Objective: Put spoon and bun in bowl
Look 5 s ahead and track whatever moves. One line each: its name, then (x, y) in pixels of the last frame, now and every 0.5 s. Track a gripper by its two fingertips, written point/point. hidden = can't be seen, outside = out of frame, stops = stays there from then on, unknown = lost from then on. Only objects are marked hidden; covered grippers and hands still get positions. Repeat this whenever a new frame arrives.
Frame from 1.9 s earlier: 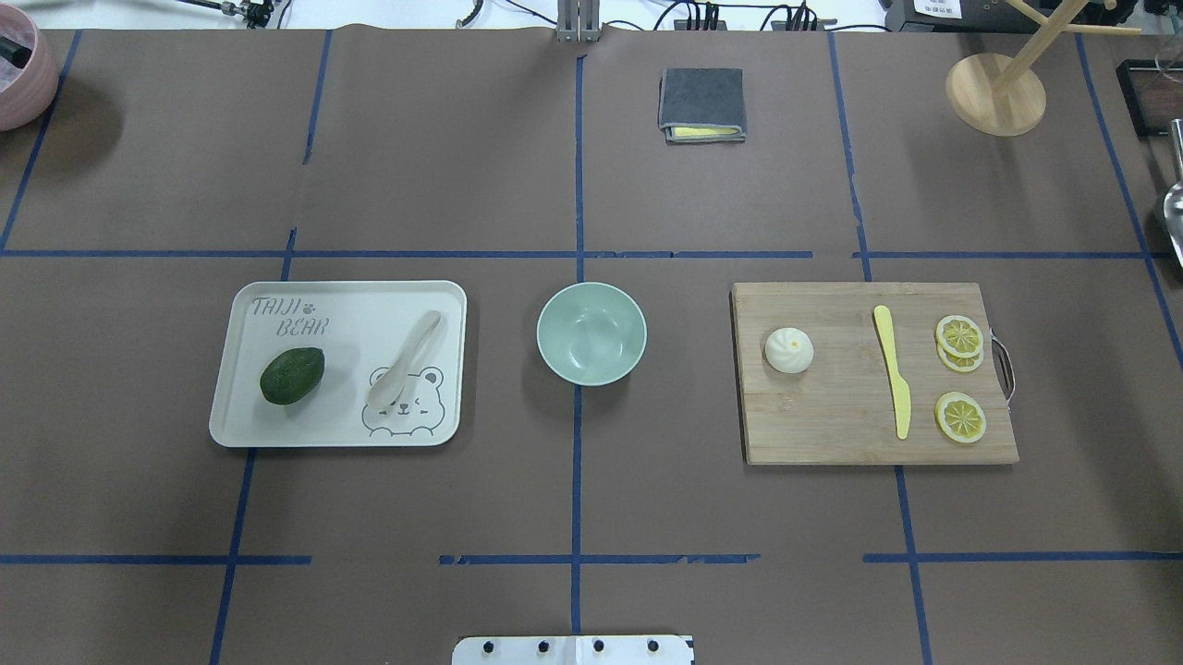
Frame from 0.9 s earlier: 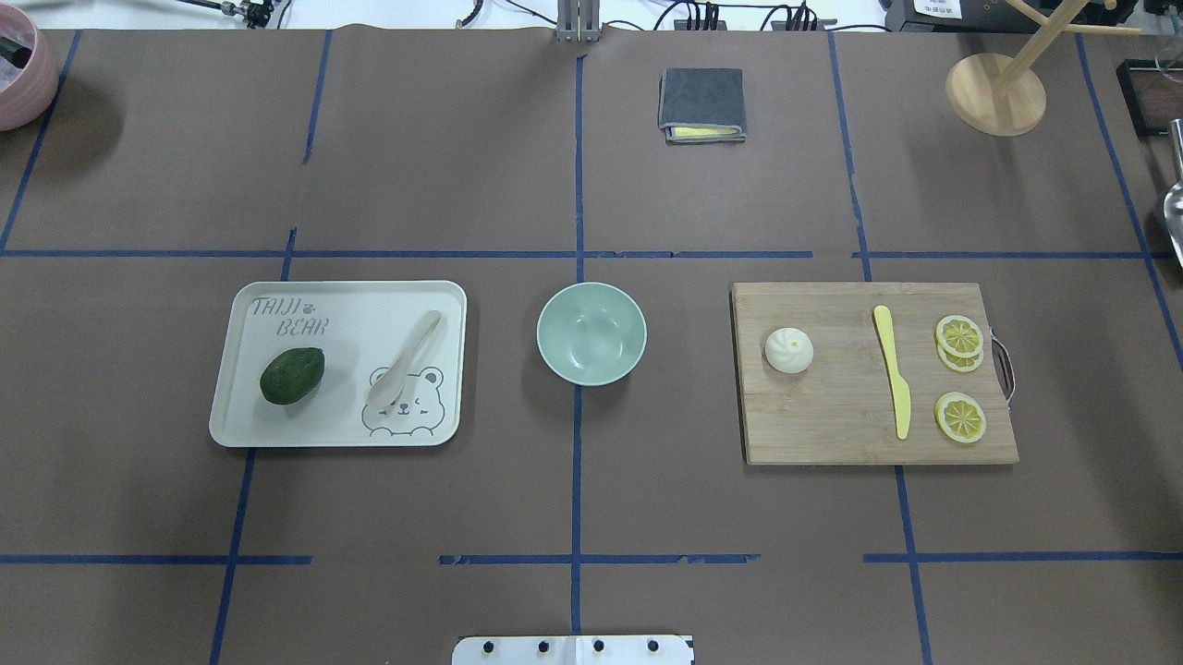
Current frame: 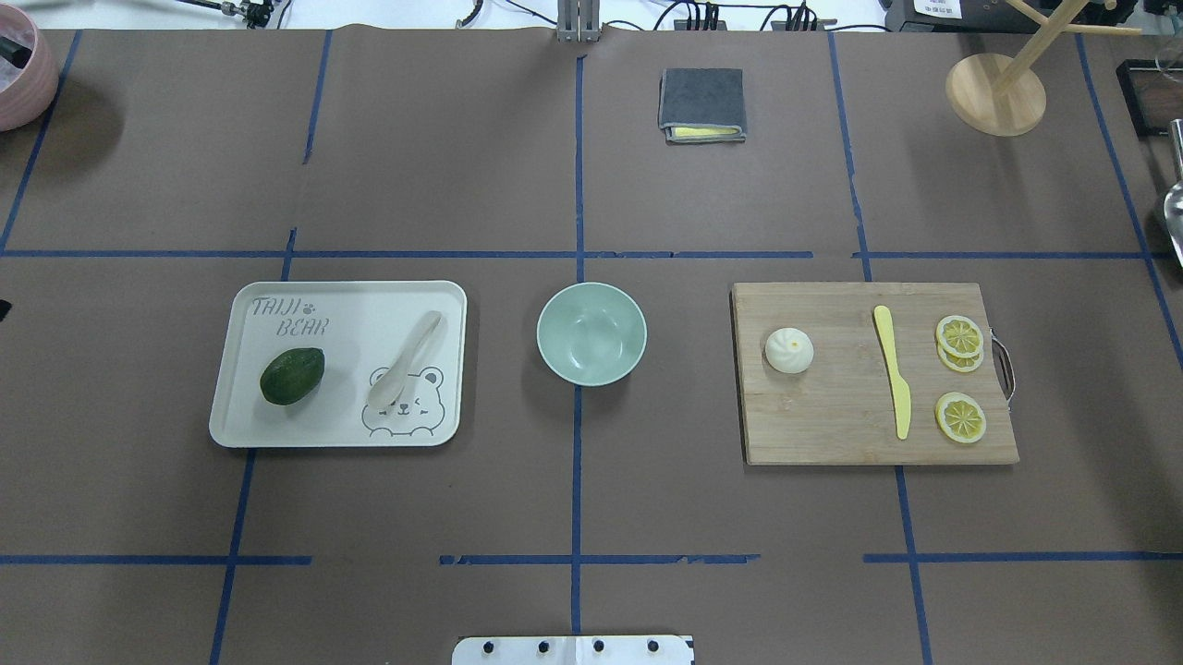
white soup spoon: (403, 364) (403, 364) (403, 364) (403, 364) (403, 364) (413, 362) (447, 346) (506, 326) (566, 315) (600, 317) (601, 318)
robot's left gripper: outside/(5, 316) (223, 292)/(269, 324) (374, 322)/(425, 357) (382, 328)/(429, 365) (389, 343)/(431, 377) (413, 361)/(419, 365) (440, 345)/(443, 348) (533, 309)/(538, 309) (589, 292)/(594, 292) (574, 292)/(600, 294) (480, 278)/(539, 288)
robot's right gripper: outside outside outside outside outside outside outside (1134, 354)/outside (1018, 351)/(1082, 354) (916, 361)/(985, 367) (827, 363)/(896, 367)

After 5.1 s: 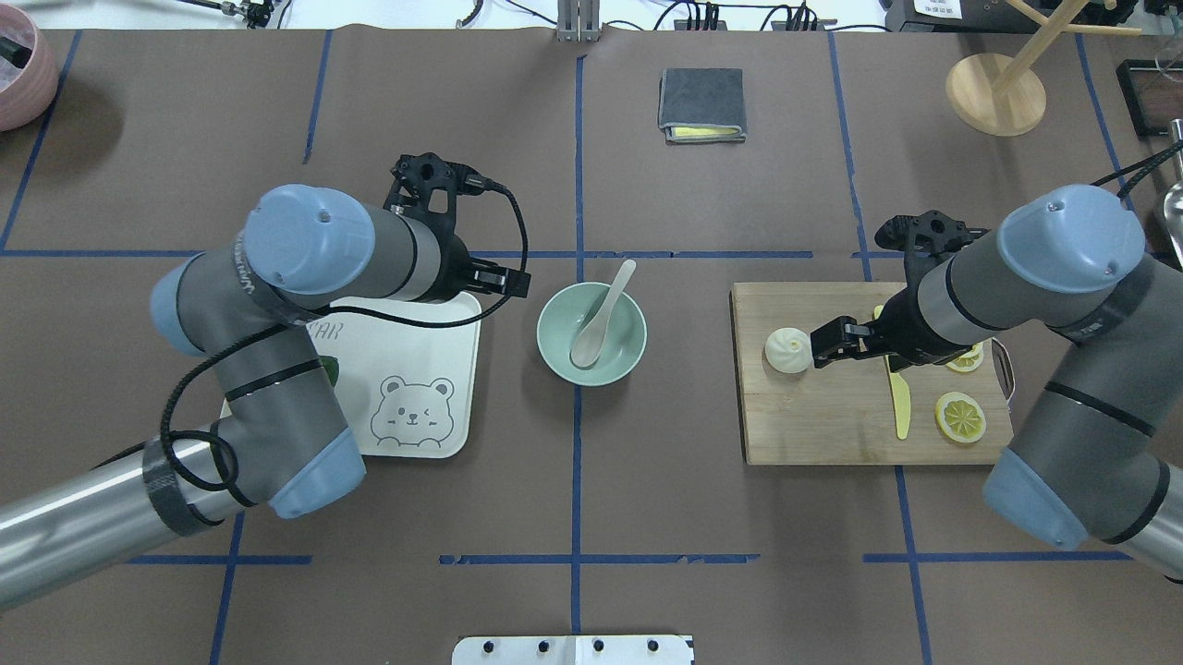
white steamed bun: (789, 349) (789, 349) (789, 349) (789, 349) (786, 347) (749, 321) (662, 315) (617, 323) (600, 342) (583, 361) (582, 362)
robot's left gripper: (457, 270)/(517, 284) (378, 250)/(441, 273) (369, 250)/(434, 273) (368, 251)/(433, 274) (367, 253)/(432, 275) (363, 253)/(428, 276) (325, 250)/(390, 276) (304, 242)/(368, 270) (300, 238)/(365, 265) (216, 193)/(282, 223) outside/(12, 185)
robot's right gripper: (817, 360)/(886, 364) (773, 357)/(840, 362) (762, 362)/(827, 365) (765, 359)/(820, 361) (770, 354)/(804, 355) (745, 331)/(753, 331) (656, 309)/(665, 311) (603, 331)/(610, 333) (576, 333)/(621, 346) (625, 293)/(693, 317) (836, 250)/(905, 278)

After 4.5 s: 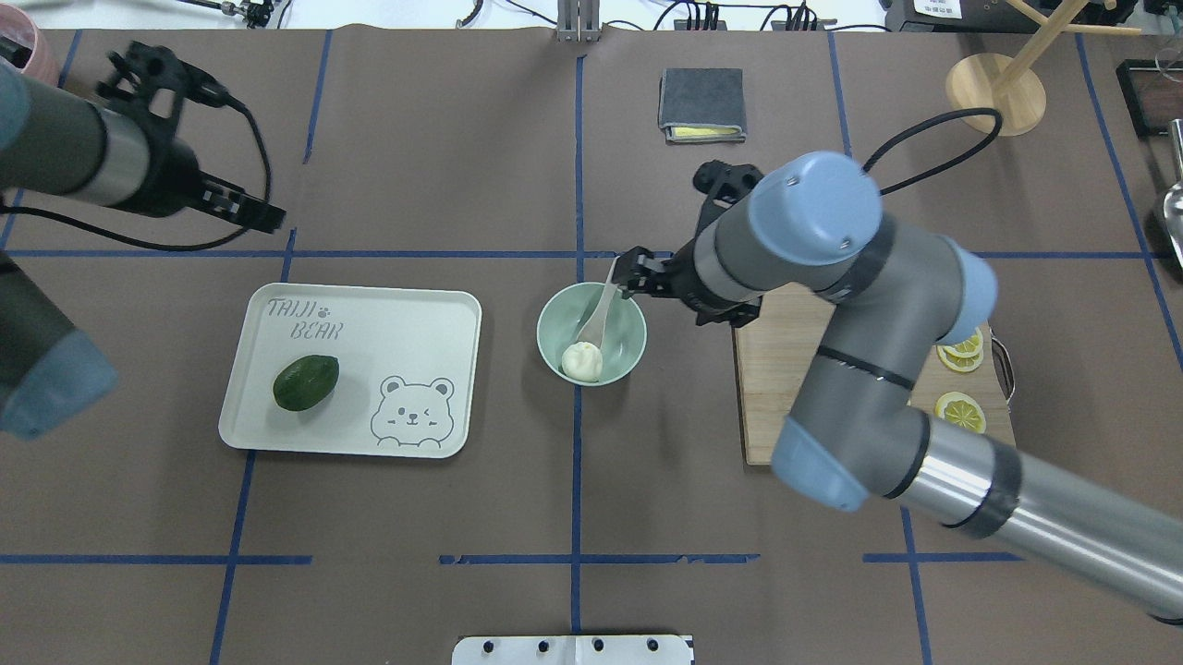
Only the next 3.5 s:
robot's left gripper: (207, 189)/(273, 220) outside/(0, 185) outside outside outside outside outside outside
robot's right gripper: (632, 292)/(699, 316) (846, 249)/(915, 276) (1055, 254)/(1130, 266) outside outside outside stops

